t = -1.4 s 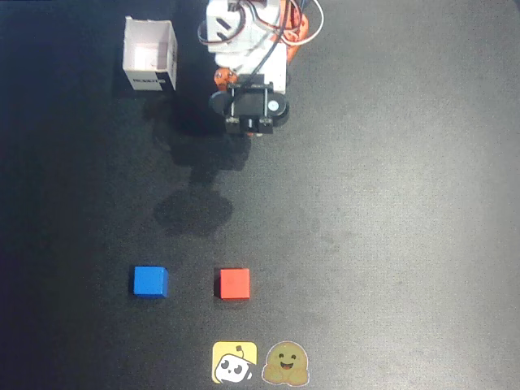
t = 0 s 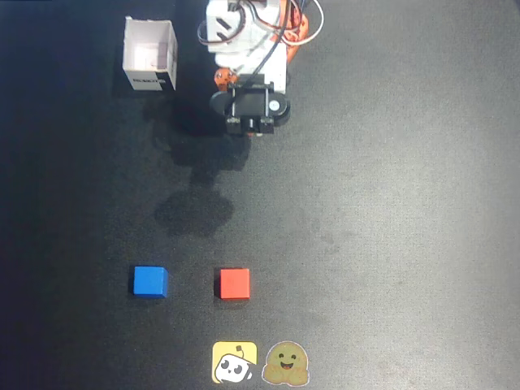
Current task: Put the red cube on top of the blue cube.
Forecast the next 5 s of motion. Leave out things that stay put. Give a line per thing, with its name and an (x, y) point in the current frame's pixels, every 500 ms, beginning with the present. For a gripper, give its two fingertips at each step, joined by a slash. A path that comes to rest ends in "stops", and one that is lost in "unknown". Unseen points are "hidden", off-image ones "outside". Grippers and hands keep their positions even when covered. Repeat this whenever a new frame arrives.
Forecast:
gripper: (255, 131)/(255, 131) (251, 157)/(249, 157) (247, 188)/(239, 187) (245, 213)/(224, 211) (245, 246)/(215, 242) (246, 271)/(203, 265) (256, 290)/(211, 282) (257, 291)/(213, 282) (257, 287)/(215, 278) (258, 281)/(224, 274) (257, 278)/(238, 273)

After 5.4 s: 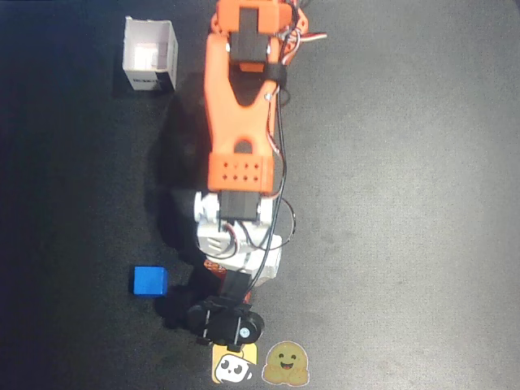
red cube: (235, 287) (213, 275) (171, 258) (160, 264) (150, 270) (146, 275) stops
gripper: (253, 280)/(233, 275) (231, 271)/(212, 264) (188, 254)/(170, 244) (158, 256)/(141, 244) (157, 267)/(140, 256) (163, 274)/(145, 263) (165, 276)/(147, 266) (162, 276)/(145, 265) (161, 278)/(144, 267) (162, 278)/(144, 267) (162, 279)/(132, 261)

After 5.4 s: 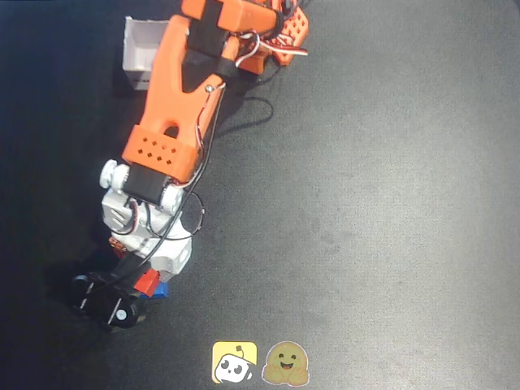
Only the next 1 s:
gripper: (163, 278)/(131, 259) (156, 273)/(123, 253) (175, 232)/(172, 231)

